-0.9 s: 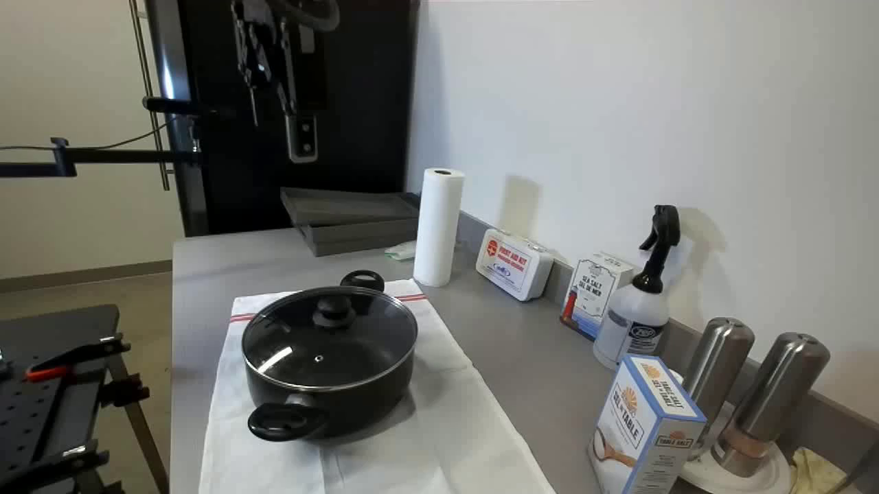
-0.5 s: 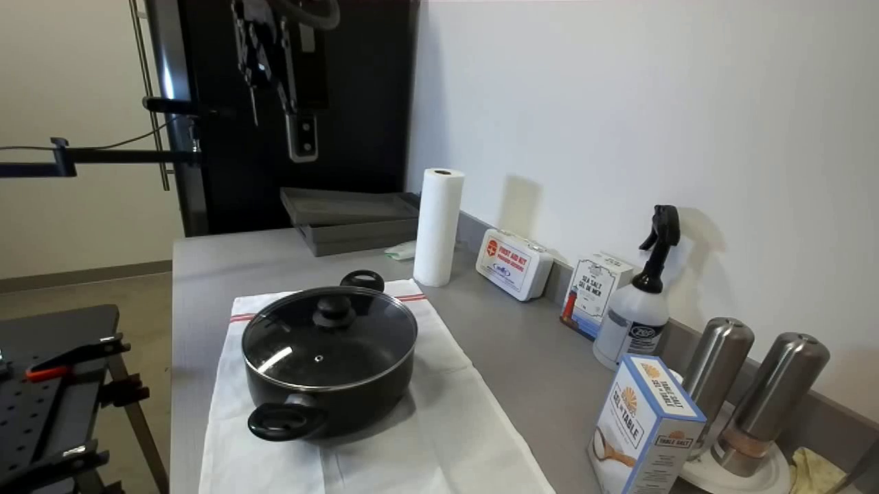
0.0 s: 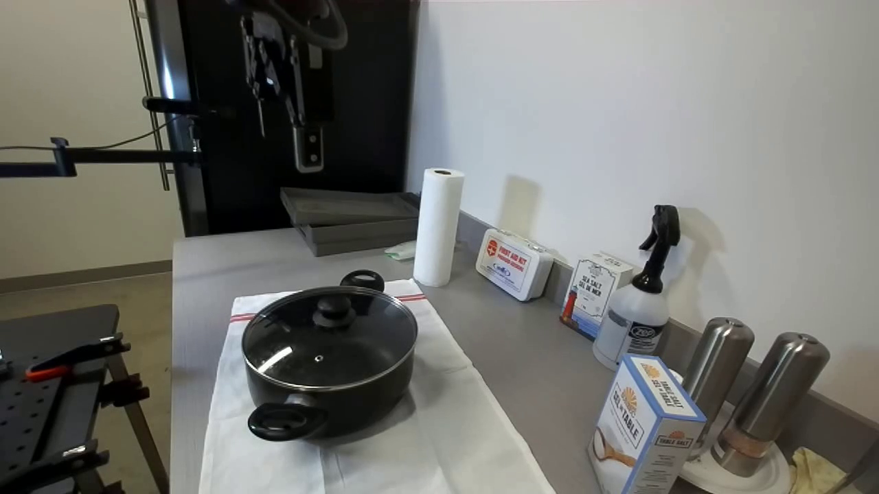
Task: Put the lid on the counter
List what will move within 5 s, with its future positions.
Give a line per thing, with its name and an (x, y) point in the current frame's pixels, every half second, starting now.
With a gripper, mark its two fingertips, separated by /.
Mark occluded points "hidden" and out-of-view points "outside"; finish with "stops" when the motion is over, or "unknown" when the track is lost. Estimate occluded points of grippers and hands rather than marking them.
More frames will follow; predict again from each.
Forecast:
glass pot lid with black knob: (330, 338) (330, 338) (330, 338) (330, 338) (330, 338) (330, 336) (333, 329) (336, 322) (333, 311) (314, 289) (294, 267)
gripper: (308, 174)/(277, 146) (332, 231)/(302, 204) (327, 284)/(299, 255) (332, 315)/(306, 285) (345, 324)/(319, 295) (344, 324)/(325, 303) (341, 320)/(327, 305) (347, 312)/(331, 298) (346, 289)/(329, 278) (330, 259)/(310, 253) (310, 240)/(288, 236)

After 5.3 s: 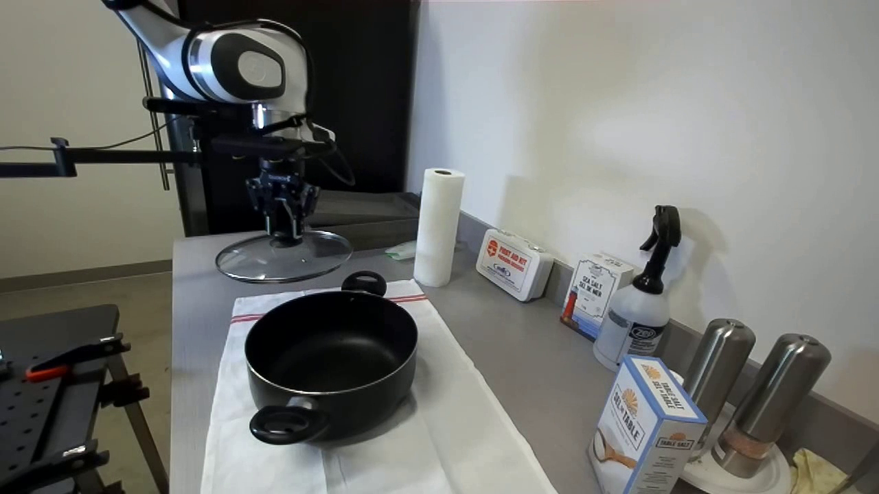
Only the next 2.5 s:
glass pot lid with black knob: (284, 255) (271, 266) (278, 281) (292, 295) (296, 299) (299, 303)
gripper: (298, 237)/(276, 235) (285, 248)/(262, 246) (294, 263)/(271, 261) (309, 282)/(286, 280) (313, 290)/(290, 288) (319, 288)/(284, 286)

